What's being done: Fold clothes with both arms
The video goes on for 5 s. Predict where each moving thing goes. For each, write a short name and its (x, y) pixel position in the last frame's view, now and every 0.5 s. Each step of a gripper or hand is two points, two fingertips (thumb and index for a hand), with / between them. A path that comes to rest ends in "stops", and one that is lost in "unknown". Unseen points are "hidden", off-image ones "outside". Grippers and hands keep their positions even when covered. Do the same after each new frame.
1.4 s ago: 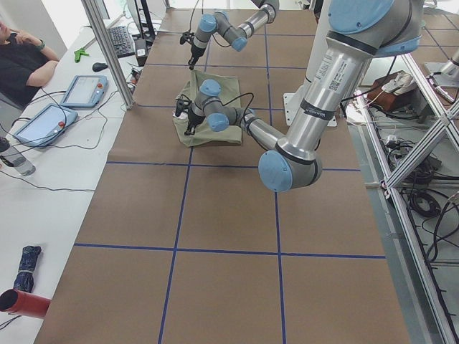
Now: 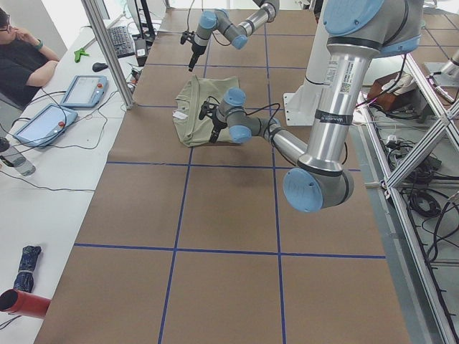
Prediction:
olive green shirt: (209, 112) (209, 112) (209, 112) (209, 112) (209, 112) (202, 117) (193, 123) (185, 128) stops
robot's left gripper: (209, 140)/(214, 126) (230, 145)/(232, 131) (239, 144)/(240, 132) (240, 141)/(240, 137) (234, 142)/(234, 141) (203, 153)/(203, 153) (161, 156)/(162, 156) (143, 155)/(144, 152) (148, 149)/(156, 137) (154, 148)/(162, 134) (157, 148)/(165, 134)
robot's right gripper: (191, 72)/(195, 63) (191, 72)/(195, 63) (191, 72)/(195, 63) (191, 72)/(195, 63) (191, 72)/(195, 63) (191, 72)/(196, 63) (191, 72)/(196, 63) (192, 74)/(197, 66) (193, 85)/(200, 79) (201, 97)/(207, 92) (207, 102)/(211, 97)

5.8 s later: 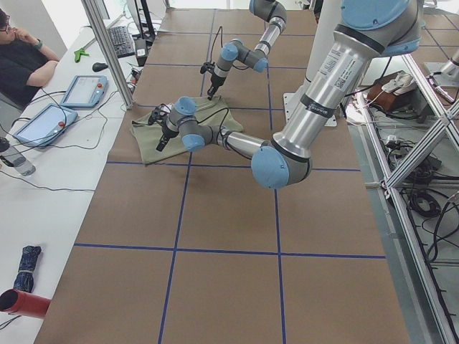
olive green shirt: (185, 128) (190, 126) (200, 120) (208, 117) (214, 114) stops
robot's right gripper: (209, 100)/(210, 100) (213, 96)/(213, 96) (237, 90)/(237, 90) (251, 89)/(251, 88) (248, 90)/(249, 85) (245, 97)/(244, 87) (247, 102)/(245, 92) (247, 102)/(245, 94) stops

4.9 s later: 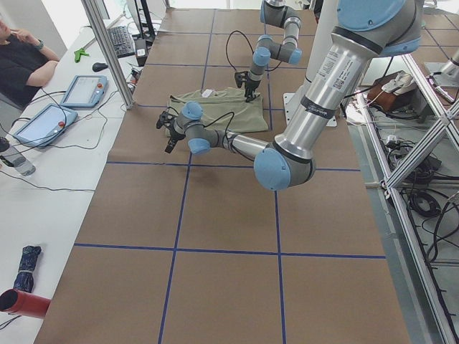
robot's right gripper: (248, 103)/(246, 97) (247, 101)/(246, 97) (246, 100)/(246, 98) (246, 94)/(246, 94) (246, 86)/(246, 86) (242, 86)/(240, 79) (224, 89)/(222, 78) (213, 94)/(212, 82) (211, 99)/(210, 87) (211, 98)/(209, 86) (208, 92)/(206, 80)

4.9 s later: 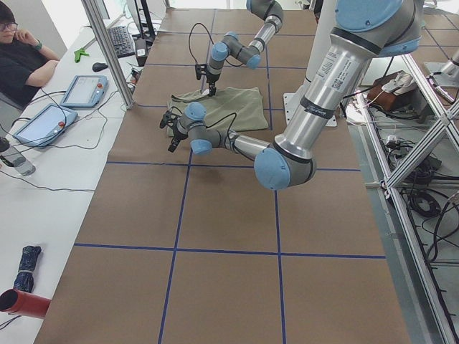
robot's left gripper: (170, 150)/(177, 136) (170, 149)/(177, 136) (173, 144)/(179, 130) (203, 132)/(206, 116) (242, 124)/(240, 106) (260, 128)/(254, 113) (263, 129)/(258, 115) (267, 129)/(261, 115) (265, 126)/(261, 115) (265, 126)/(261, 116) (262, 121)/(262, 121)
robot's right gripper: (209, 95)/(207, 83) (206, 84)/(204, 73) (206, 79)/(205, 69) (220, 72)/(222, 67) (230, 70)/(234, 69) (232, 71)/(236, 70) (232, 72)/(236, 71) (233, 72)/(236, 71) (233, 72)/(237, 71) (233, 73)/(237, 72) (234, 77)/(239, 76)

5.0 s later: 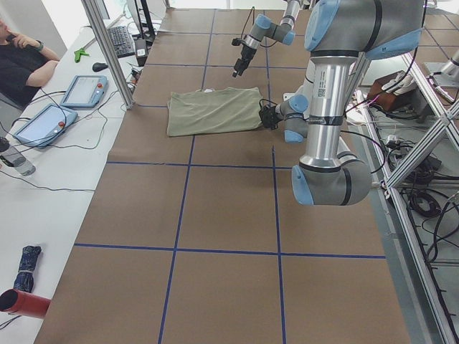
olive green shirt: (217, 111) (217, 111) (217, 111) (217, 111) (217, 111) (222, 109) (229, 106) (235, 104) (231, 106) (227, 108) (225, 108)
person's hand with wristwatch: (14, 38)/(9, 32) (13, 38)/(8, 34) (13, 38)/(8, 37) (13, 38)/(7, 39) (13, 38)/(7, 40) (19, 36)/(15, 36) (25, 35)/(24, 32) (32, 33)/(32, 28) (31, 34)/(30, 28) (29, 35)/(28, 29) (20, 36)/(23, 28)
robot's left gripper: (262, 121)/(262, 121) (262, 120)/(262, 119) (262, 120)/(262, 119) (262, 120)/(262, 120) (262, 120)/(262, 120) (262, 120)/(262, 120) (265, 109)/(264, 108) (275, 87)/(275, 86) (264, 89)/(263, 88) (238, 95)/(238, 94) (220, 107)/(220, 106)
robot's right gripper: (234, 77)/(239, 76) (243, 88)/(248, 86) (251, 95)/(256, 90) (251, 96)/(256, 91) (251, 96)/(255, 93) (252, 95)/(253, 94) (255, 82)/(256, 82) (266, 64)/(266, 64) (254, 68)/(254, 68) (235, 74)/(235, 74) (221, 84)/(221, 83)

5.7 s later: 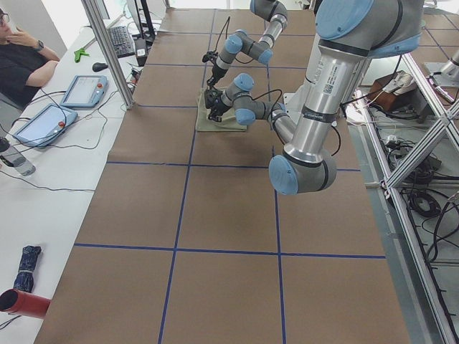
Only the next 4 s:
robot's left gripper: (209, 118)/(209, 118) (205, 116)/(205, 116) (202, 120)/(202, 119) (198, 122)/(200, 110) stops
robot's right gripper: (209, 90)/(209, 90) (206, 89)/(207, 88) (205, 91)/(208, 88) (203, 92)/(210, 85) (212, 99)/(218, 91) (200, 98)/(207, 91) (197, 98)/(202, 92) (198, 97)/(199, 95) (198, 95)/(198, 95)

